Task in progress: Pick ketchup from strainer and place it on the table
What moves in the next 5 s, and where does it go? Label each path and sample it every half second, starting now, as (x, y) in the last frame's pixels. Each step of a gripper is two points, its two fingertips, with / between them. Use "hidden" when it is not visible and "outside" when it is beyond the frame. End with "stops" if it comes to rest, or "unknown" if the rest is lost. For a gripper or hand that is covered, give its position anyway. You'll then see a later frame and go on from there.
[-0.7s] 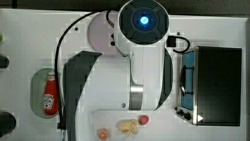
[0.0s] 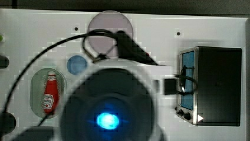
red ketchup bottle: (51, 94) (51, 94) (51, 94) (51, 94) (51, 94) (51, 93) (51, 91) (51, 90) (44, 90) (44, 81) (74, 60)
gripper: (133, 87)/(109, 64) (79, 88)/(56, 78) (46, 103)/(23, 100) (36, 100)/(14, 101) (52, 103)/(33, 104) (57, 104)/(39, 103) (59, 102)/(46, 101) (54, 99)/(42, 98) (47, 105)/(34, 102) (43, 98)/(28, 96) (72, 72)/(56, 67)

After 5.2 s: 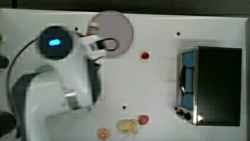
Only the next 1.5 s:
gripper: (92, 66)/(77, 60) (135, 65)/(122, 57) (145, 81)/(133, 74) (139, 84)/(128, 78)

